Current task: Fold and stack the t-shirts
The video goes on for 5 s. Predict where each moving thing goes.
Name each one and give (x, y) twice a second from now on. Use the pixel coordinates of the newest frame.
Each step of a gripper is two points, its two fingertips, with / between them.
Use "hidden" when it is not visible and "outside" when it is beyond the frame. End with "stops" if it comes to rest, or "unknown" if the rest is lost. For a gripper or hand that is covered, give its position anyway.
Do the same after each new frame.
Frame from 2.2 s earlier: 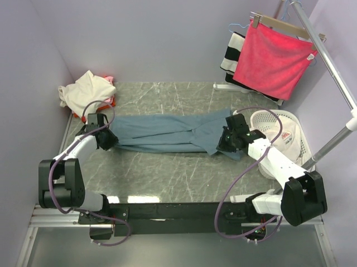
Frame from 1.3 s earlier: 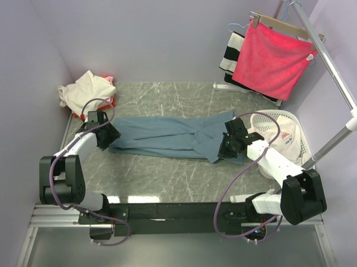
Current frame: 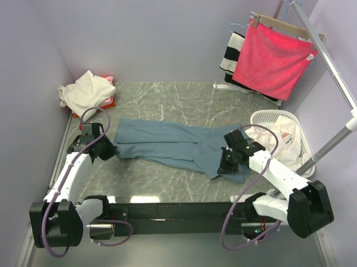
blue-grey t-shirt: (185, 149) (185, 149) (185, 149) (184, 149) (183, 149) (183, 149) (183, 149) (183, 149) (181, 148) (174, 146) (167, 143)
robot's left gripper: (118, 152)/(118, 152) (118, 152)/(118, 152) (118, 152)/(118, 152) (112, 149)/(112, 149) (114, 149)/(114, 149) (117, 133)/(117, 132) (101, 135)/(118, 127) (136, 128)/(151, 122) (135, 136)/(150, 130) (124, 160)/(140, 150) (156, 99)/(170, 93)
robot's right gripper: (218, 172)/(218, 172) (216, 172)/(216, 172) (220, 169)/(220, 169) (218, 172)/(218, 172) (224, 160)/(224, 160) (223, 143)/(223, 143) (223, 134)/(235, 136) (216, 147)/(228, 150) (209, 143)/(220, 145) (194, 117)/(206, 118) (208, 125)/(222, 127)

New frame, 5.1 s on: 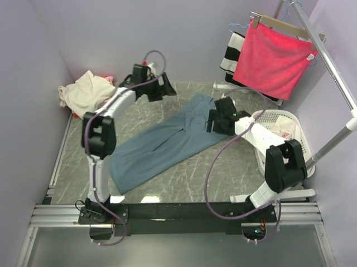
blue-grey t-shirt: (166, 143) (165, 143) (165, 144) (165, 144) (158, 140) (149, 138) (146, 138) (153, 140) (172, 147) (177, 147) (175, 147)
robot's left gripper: (163, 99)/(176, 94) (188, 113)/(198, 110) (193, 106)/(203, 106) (198, 115)/(210, 119) (184, 114)/(197, 120) (152, 103)/(166, 104) (155, 106)/(169, 106) (157, 108)/(171, 107) (166, 116)/(180, 115) (165, 106)/(179, 105) (147, 104)/(161, 102)
robot's right gripper: (209, 130)/(223, 133) (192, 141)/(205, 142) (176, 145)/(189, 144) (179, 142)/(193, 141) (178, 145)/(191, 144) (157, 157)/(169, 151) (136, 160)/(147, 152) (155, 161)/(167, 155) (182, 160)/(197, 156) (184, 167)/(198, 162) (181, 170)/(194, 164)

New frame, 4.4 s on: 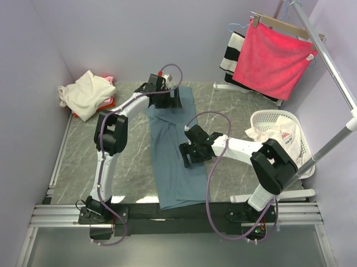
robot's left gripper: (167, 108)/(181, 107) (148, 104)/(162, 102) (146, 96)/(160, 94) (142, 90)/(155, 88) (141, 89)/(154, 85) (157, 95)/(169, 92) (159, 99)/(170, 97) (162, 101)/(168, 100) (165, 101)/(165, 101) (160, 97)/(160, 97) (145, 112)/(159, 107)
robot's right gripper: (185, 166)/(199, 162) (181, 170)/(194, 164) (178, 173)/(191, 167) (175, 179)/(187, 172) (193, 125)/(209, 125) (183, 113)/(198, 113) (182, 129)/(196, 129) (180, 130)/(194, 130) (174, 140)/(188, 138) (176, 138)/(190, 137) (183, 138)/(198, 136)

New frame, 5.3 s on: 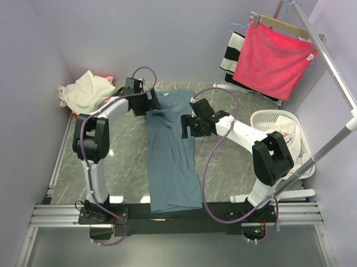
robot's left gripper: (147, 114)/(161, 109) (159, 113)/(173, 109) (163, 117)/(176, 112) (158, 115)/(172, 111) (154, 149)/(169, 145) (159, 151)/(174, 147) (156, 156)/(171, 152) (147, 157)/(163, 153) (149, 195)/(165, 191) (152, 211)/(169, 207) (157, 202)/(157, 202)
robot's right gripper: (183, 137)/(198, 135) (183, 137)/(197, 135) (183, 137)/(198, 135) (190, 140)/(205, 138) (190, 158)/(205, 156) (177, 161)/(190, 159) (185, 159)/(200, 158) (191, 162)/(206, 161) (196, 193)/(210, 192) (196, 203)/(209, 202) (198, 196)/(198, 196)

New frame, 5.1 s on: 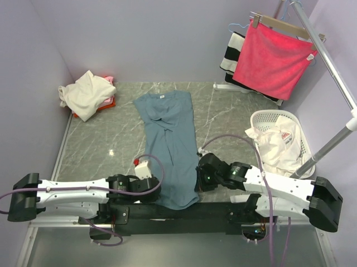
blue-grey t-shirt: (170, 149) (170, 135) (168, 129) (168, 129) (168, 129) (165, 129) (165, 129) (165, 129) (166, 134) (168, 139) (168, 136)
robot's left gripper: (159, 196)/(159, 196) (155, 162)/(155, 162) (149, 138)/(157, 135) (148, 128)/(164, 123) (156, 141)/(171, 137) (148, 140)/(163, 135) (139, 144)/(155, 138) (135, 162)/(150, 154) (146, 160)/(146, 160) (149, 174)/(149, 174) (149, 148)/(149, 148)
robot's right gripper: (195, 189)/(195, 189) (195, 158)/(195, 158) (189, 135)/(190, 135) (186, 130)/(194, 129) (181, 139)/(189, 139) (197, 134)/(205, 135) (190, 147)/(199, 148) (183, 160)/(193, 160) (184, 160)/(184, 160) (188, 176)/(188, 176) (189, 141)/(189, 141)

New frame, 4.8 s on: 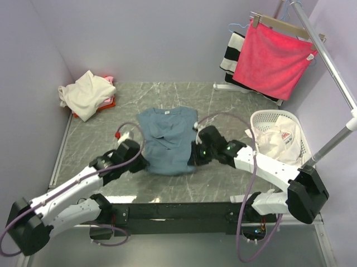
blue-grey t-shirt: (168, 141) (168, 126) (169, 117) (168, 115) (168, 115) (168, 115) (168, 115) (170, 113) (172, 110) (135, 88) (106, 90)
robot's left gripper: (148, 163)/(148, 163) (144, 123)/(144, 123) (140, 106)/(153, 100) (142, 88)/(155, 82) (153, 107)/(163, 101) (140, 97)/(153, 91) (134, 112)/(148, 106) (140, 114)/(153, 108) (165, 115)/(166, 115) (134, 74)/(135, 73) (87, 93)/(88, 92)
robot's right gripper: (189, 163)/(189, 163) (185, 121)/(185, 121) (188, 100)/(196, 101) (180, 93)/(191, 93) (173, 105)/(183, 106) (188, 107)/(199, 109) (189, 105)/(200, 106) (187, 111)/(198, 113) (184, 111)/(195, 113) (187, 114)/(198, 116) (186, 116)/(197, 118)

